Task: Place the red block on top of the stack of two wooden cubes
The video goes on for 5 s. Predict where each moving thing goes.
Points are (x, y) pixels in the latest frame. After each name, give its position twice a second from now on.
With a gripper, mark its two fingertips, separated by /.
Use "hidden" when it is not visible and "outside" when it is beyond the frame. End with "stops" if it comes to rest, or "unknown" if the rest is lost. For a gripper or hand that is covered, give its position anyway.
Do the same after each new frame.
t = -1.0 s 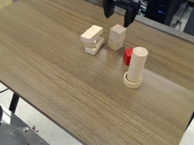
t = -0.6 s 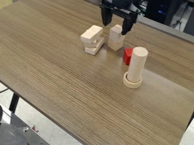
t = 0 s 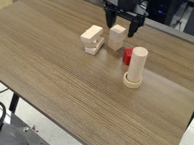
red block: (130, 57) (130, 57) (130, 57) (130, 57) (133, 50) (136, 43) (135, 33) (128, 22) (126, 19) (122, 20) (119, 22)
black robot gripper: (110, 28)/(129, 37) (114, 35)/(136, 42) (118, 44)/(141, 47) (120, 55)/(144, 56) (124, 52)/(145, 54) (128, 45)/(146, 48) (127, 35)/(144, 40) (122, 24)/(137, 30) (120, 21)/(133, 28) (116, 20)/(129, 28) (114, 23)/(126, 30)

